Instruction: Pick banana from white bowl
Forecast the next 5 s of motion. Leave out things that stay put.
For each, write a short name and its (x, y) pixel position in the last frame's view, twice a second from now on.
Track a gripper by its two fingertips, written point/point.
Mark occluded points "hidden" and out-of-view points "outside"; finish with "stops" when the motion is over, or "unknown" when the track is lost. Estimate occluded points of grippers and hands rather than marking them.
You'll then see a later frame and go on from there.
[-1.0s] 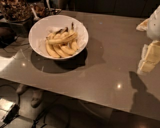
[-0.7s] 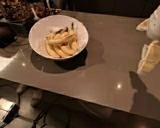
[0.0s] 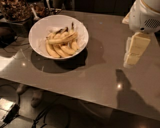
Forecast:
robot gripper with beige fingers: (128, 67)/(123, 22) (114, 62)/(106, 20) (108, 58)/(98, 17) (95, 47)/(86, 11) (86, 42)/(77, 12) (80, 42)/(71, 14) (77, 42)/(67, 18) (74, 43)/(66, 23) (72, 45)/(65, 29) (71, 45)/(67, 33) (71, 45)/(68, 38)

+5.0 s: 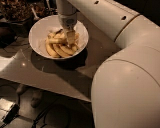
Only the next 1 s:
yellow banana: (64, 40) (65, 40) (68, 42)
robot gripper with beige fingers: (71, 45)/(68, 38) (72, 46)/(69, 38) (74, 48)/(72, 40)

